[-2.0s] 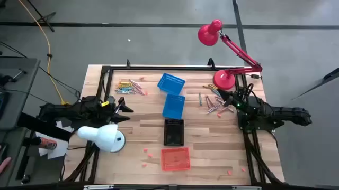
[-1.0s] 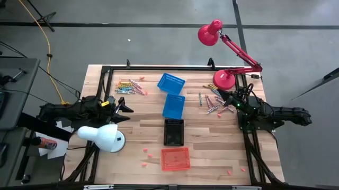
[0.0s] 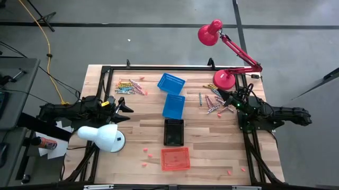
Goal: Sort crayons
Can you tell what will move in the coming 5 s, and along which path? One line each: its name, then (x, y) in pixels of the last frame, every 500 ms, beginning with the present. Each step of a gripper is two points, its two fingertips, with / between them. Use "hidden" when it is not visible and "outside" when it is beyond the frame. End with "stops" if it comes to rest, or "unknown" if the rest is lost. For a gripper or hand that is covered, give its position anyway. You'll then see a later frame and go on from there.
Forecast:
robot's left gripper: (134, 112)/(131, 119) (134, 112)/(131, 119) (134, 112)/(131, 119) (134, 112)/(131, 119) (134, 112)/(131, 119) (131, 101)/(129, 108) (138, 88)/(140, 95) (139, 72)/(144, 77) (140, 83)/(144, 88) (139, 87)/(142, 92) (140, 90)/(141, 96)

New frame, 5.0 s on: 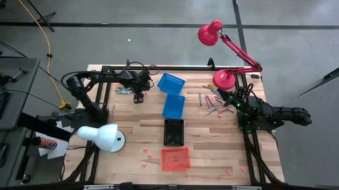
pink crayon: hidden hidden hidden hidden hidden (166, 80) (168, 79) (170, 78) (170, 78) (172, 89) hidden
lavender crayon: (123, 92) (123, 92) (122, 92) (121, 93) (119, 96) (116, 101) stops
lavender crayon: (129, 92) (129, 92) (128, 92) (126, 93) (124, 96) (122, 99) stops
robot's left gripper: (140, 90)/(141, 96) (141, 91)/(141, 97) (142, 95)/(141, 99) (141, 95)/(141, 97) (141, 95)/(141, 95) (157, 84)/(157, 84) (170, 78)/(170, 78) (171, 76)/(171, 76) (171, 76)/(171, 77) (166, 66)/(168, 71) (150, 78)/(150, 84)

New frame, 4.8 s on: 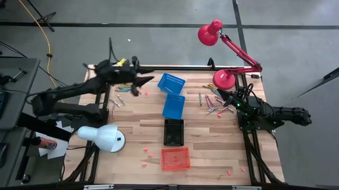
pink crayon: (208, 102) (208, 102) (208, 102) hidden hidden hidden hidden (208, 102) (208, 101) (208, 101) (191, 92)
robot's left gripper: (154, 72)/(154, 77) (150, 83)/(149, 89) (151, 84)/(150, 89) (151, 84)/(150, 89) (151, 83)/(150, 89) (151, 85)/(150, 90) (151, 85)/(150, 90) (151, 85)/(150, 90) (151, 85)/(150, 90) (151, 84)/(150, 90) (150, 80)/(150, 86)
robot's right gripper: (218, 89)/(218, 89) (218, 89)/(218, 89) (222, 87)/(222, 87) (214, 94)/(214, 93) (215, 103)/(215, 103) (210, 104)/(211, 103) (213, 105)/(218, 102) (213, 104)/(218, 101) (212, 105)/(216, 102) (217, 103)/(218, 103) (206, 97)/(206, 97)

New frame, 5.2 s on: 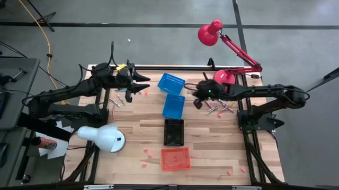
pink crayon: (191, 92) (176, 84) (176, 81) (173, 81) stops
robot's left gripper: (150, 80)/(150, 85) (155, 80)/(155, 85) (157, 81)/(157, 86) (160, 83)/(160, 88) (159, 83)/(159, 88) (159, 84)/(159, 88) (159, 84)/(159, 88) (160, 85)/(160, 90) (154, 84)/(155, 88) (139, 86)/(140, 90) (136, 89)/(135, 93)
robot's right gripper: (191, 93)/(191, 93) (177, 89)/(177, 88) (178, 83)/(178, 83) (173, 83)/(174, 83) (176, 89)/(178, 86) (184, 90)/(185, 85) (199, 97)/(201, 93) (194, 93)/(195, 88) (191, 92)/(192, 88) stops

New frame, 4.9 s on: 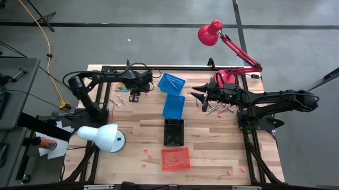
pink crayon: hidden hidden hidden hidden hidden hidden (165, 93) (164, 90) (169, 80) hidden (172, 89)
blue crayon: (125, 89) (125, 89) (124, 91) (123, 95) stops
robot's left gripper: (137, 88)/(136, 92) (137, 88)/(136, 92) (137, 91)/(137, 91) (136, 91)/(136, 91) (136, 91)/(136, 91) (145, 89)/(145, 89) (164, 89)/(164, 89) (164, 89)/(164, 89) (168, 75)/(168, 75) (172, 80)/(172, 81) (169, 78)/(171, 82)

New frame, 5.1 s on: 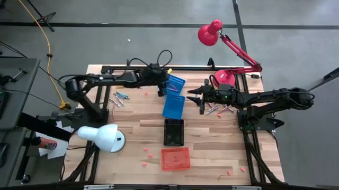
pink crayon: (207, 102) (207, 102) (207, 102) (207, 102) hidden hidden (176, 88) (177, 88) (173, 78) (169, 83) (169, 87)
robot's left gripper: (168, 78)/(170, 83) (163, 89)/(163, 95) (161, 93)/(161, 99) (161, 93)/(161, 99) (161, 93)/(161, 99) (161, 93)/(161, 99) (161, 92)/(161, 98) (160, 86)/(161, 93) stops
robot's right gripper: (187, 97)/(188, 92) (195, 93)/(198, 89) (207, 98)/(210, 95) (206, 103)/(209, 100) (207, 103)/(209, 100) (198, 98)/(198, 98) (179, 90)/(179, 90) (179, 93)/(179, 93) (172, 80)/(172, 80) (171, 83)/(172, 81) (181, 83)/(183, 78)

